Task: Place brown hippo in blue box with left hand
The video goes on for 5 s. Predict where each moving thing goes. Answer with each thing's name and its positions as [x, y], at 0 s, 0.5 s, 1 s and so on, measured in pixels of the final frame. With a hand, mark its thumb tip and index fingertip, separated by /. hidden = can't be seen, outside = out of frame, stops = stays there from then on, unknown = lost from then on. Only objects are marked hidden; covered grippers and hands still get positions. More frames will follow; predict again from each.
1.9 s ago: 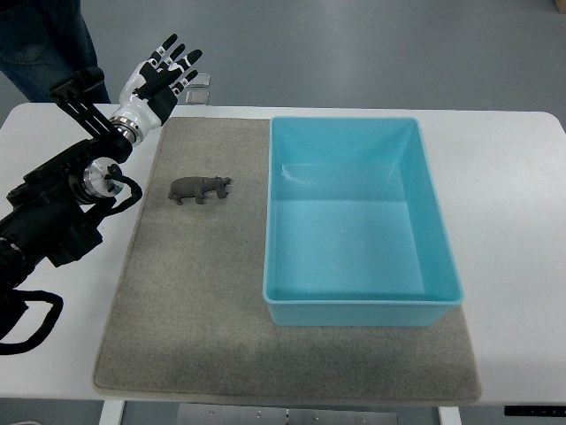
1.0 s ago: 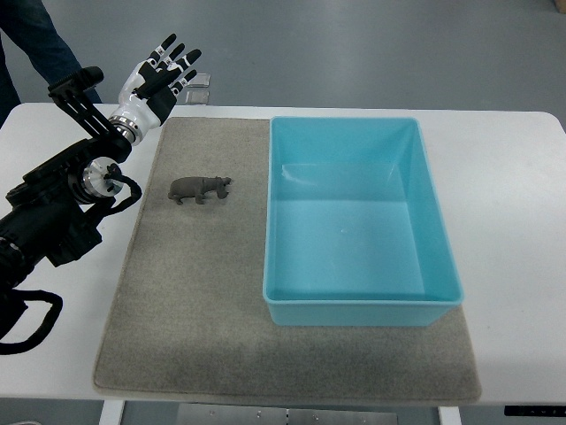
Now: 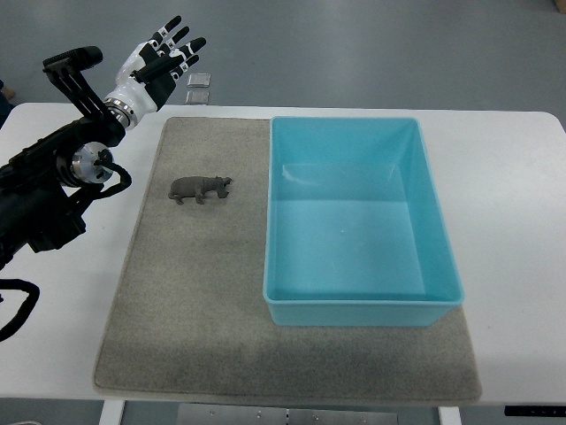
brown toy hippo: [200, 189] [200, 189] [200, 189] [200, 189] [200, 189] [200, 189] [200, 189] [200, 188] [193, 186] [189, 183] [188, 179]
black and white robot hand: [204, 40]/[180, 18] [225, 88]/[219, 34] [208, 159]/[233, 94] [180, 189]/[223, 132] [177, 205]/[223, 155] [180, 213]/[226, 166] [184, 212]/[228, 165] [193, 213]/[237, 167] [197, 203]/[225, 177] [201, 194]/[218, 181] [203, 187]/[217, 177]

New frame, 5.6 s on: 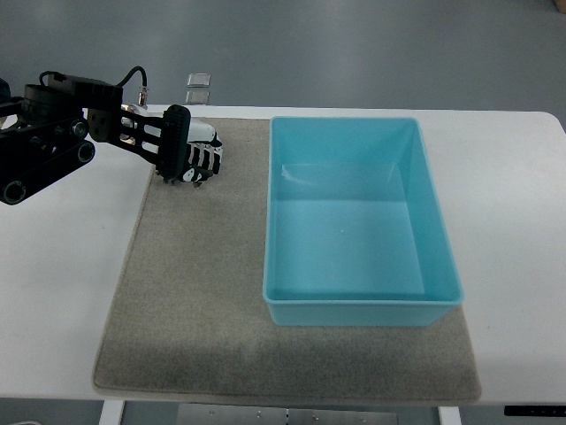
brown toy hippo: [186, 174] [192, 167] [202, 163] [204, 149] [221, 125] [243, 103] [295, 120] [324, 156] [337, 165] [350, 175] [363, 191]
black and white robot hand: [206, 178]/[216, 173] [213, 167]/[223, 163] [213, 149]/[227, 144] [217, 134]/[231, 130] [233, 108]/[249, 105] [256, 87]/[272, 82] [307, 102]/[325, 98] [338, 140]/[355, 134] [339, 156]/[371, 130] [339, 172]/[386, 125] [311, 156]/[360, 92]

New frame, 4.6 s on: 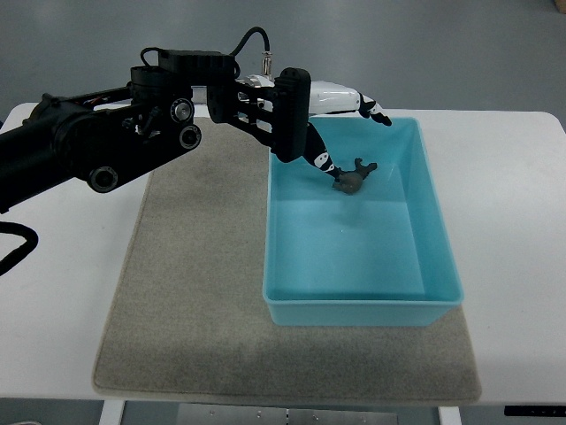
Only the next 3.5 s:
brown toy hippo: [353, 177] [363, 192] stops
black and white robot hand: [340, 176]/[390, 124] [300, 144]/[343, 79] [249, 93]/[268, 19] [239, 85]/[237, 26] [229, 78]/[206, 34] [225, 74]/[196, 39] [226, 72]/[200, 42] [223, 69]/[199, 41]

